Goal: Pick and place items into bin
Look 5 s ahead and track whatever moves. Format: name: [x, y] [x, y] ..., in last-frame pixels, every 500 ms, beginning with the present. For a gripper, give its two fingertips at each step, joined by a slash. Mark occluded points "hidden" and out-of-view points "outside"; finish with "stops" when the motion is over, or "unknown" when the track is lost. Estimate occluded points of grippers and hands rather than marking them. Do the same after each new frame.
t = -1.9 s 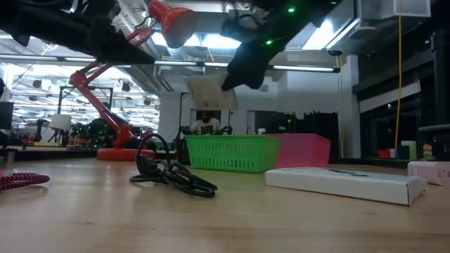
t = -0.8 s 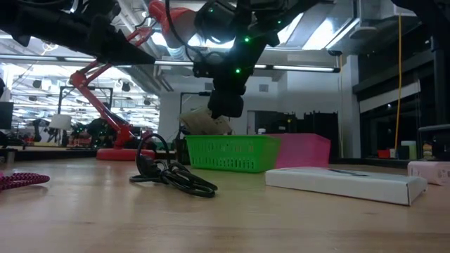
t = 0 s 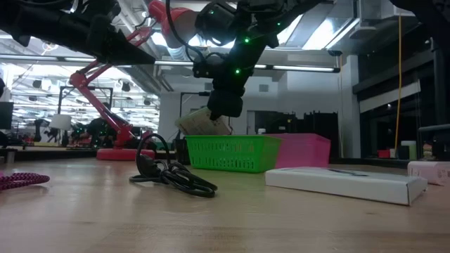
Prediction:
robot's left gripper: [154, 61]/[154, 61] [154, 61]/[154, 61] [154, 61]/[154, 61] [154, 61]/[154, 61] [154, 61]/[154, 61] [154, 61]/[154, 61] [154, 61]/[154, 61] [154, 61]/[154, 61] [150, 69]/[150, 69] [149, 63]/[149, 63] [144, 78]/[144, 78]
robot's right gripper: [213, 120]/[213, 118] [210, 122]/[211, 119] [210, 121]/[211, 119] [211, 121]/[212, 118] [210, 118]/[210, 118] [207, 122]/[211, 113] [207, 120]/[211, 111] [209, 99]/[209, 99] [212, 108]/[212, 108] [244, 79]/[244, 79] [262, 75]/[262, 75]

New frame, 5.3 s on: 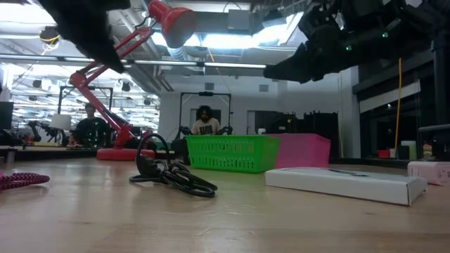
robot's left gripper: [122, 72]/[122, 72] [37, 64]/[37, 64] outside outside outside outside outside outside outside outside outside

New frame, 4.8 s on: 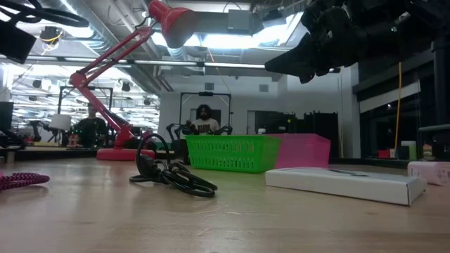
white plug adapter: hidden hidden hidden hidden [6, 159] [20, 158] [19, 157] [27, 144] [72, 100] [125, 74] [163, 65]
robot's left gripper: outside outside outside outside outside [3, 157]/[6, 162] [3, 157]/[0, 162] [4, 151]/outside [73, 95]/[70, 89] [118, 80]/[115, 73] [167, 65]/[165, 55]
robot's right gripper: [265, 70]/[265, 70] [265, 67]/[265, 67] [265, 66]/[265, 66] [265, 67]/[265, 67] [265, 67]/[265, 67] [265, 67]/[265, 67] [265, 67]/[265, 67] [264, 71]/[264, 71] [255, 68]/[255, 68] [256, 59]/[256, 59] [252, 30]/[251, 31]

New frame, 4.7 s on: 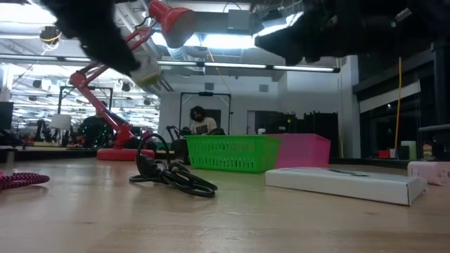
white plug adapter: [146, 70] [175, 61] [188, 56] [184, 55] [184, 51] [184, 47] [186, 47] [189, 47] [192, 48] [221, 53] [250, 58]
robot's left gripper: [139, 76]/[137, 68] [177, 65]/[174, 54] [182, 64]/[178, 50] [178, 64]/[171, 48] [179, 62]/[171, 44] [180, 57]/[171, 39] [184, 51]/[174, 31] [183, 53]/[172, 32] [172, 50]/[160, 32] [164, 50]/[157, 43] [165, 57]/[164, 57]
robot's right gripper: [253, 45]/[253, 46] [251, 27]/[249, 27] [209, 70]/[205, 64] [204, 64]/[195, 51] [198, 43]/[189, 28] [184, 50]/[176, 32] [182, 48]/[176, 33] [182, 49]/[178, 38] [190, 59]/[185, 48] [216, 52]/[214, 49] [252, 50]/[250, 50]

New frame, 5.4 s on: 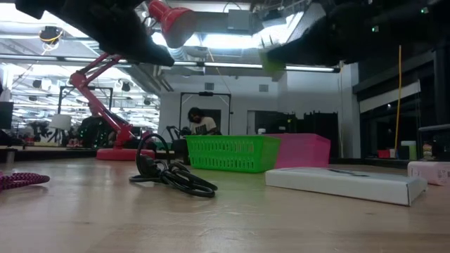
white plug adapter: [273, 62] [284, 67] [283, 86] [289, 123] [285, 134] [285, 138] hidden hidden hidden hidden hidden
robot's left gripper: [173, 63]/[173, 63] [172, 68]/[172, 68] [174, 71]/[174, 71] [174, 71]/[174, 71] [174, 71]/[174, 71] [174, 71]/[174, 71] [174, 71]/[174, 71] [173, 73]/[173, 73] [167, 80]/[166, 80] [160, 77]/[160, 77] [154, 69]/[153, 69]
robot's right gripper: [268, 60]/[267, 61] [280, 70]/[284, 69] [276, 89]/[281, 89] [282, 125]/[288, 125] [279, 138]/[285, 138] [279, 144]/[286, 144] [277, 141]/[283, 140] [273, 139]/[283, 137] [272, 114]/[278, 114] [264, 97]/[264, 97] [260, 67]/[260, 67]

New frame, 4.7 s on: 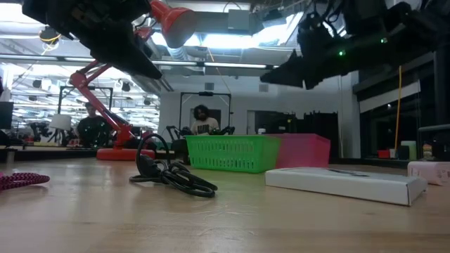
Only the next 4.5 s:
robot's left gripper: [159, 76]/[159, 76] [156, 54]/[156, 54] [129, 28]/[129, 28] [60, 3]/[59, 3] outside outside outside outside outside outside
robot's right gripper: [260, 82]/[260, 82] [264, 59]/[264, 59] [282, 41]/[282, 41] [282, 40]/[282, 40] [285, 52]/[285, 52] [292, 54]/[292, 54] [292, 57]/[292, 57] [293, 58]/[293, 58] [293, 58]/[293, 58] [294, 65]/[294, 65]

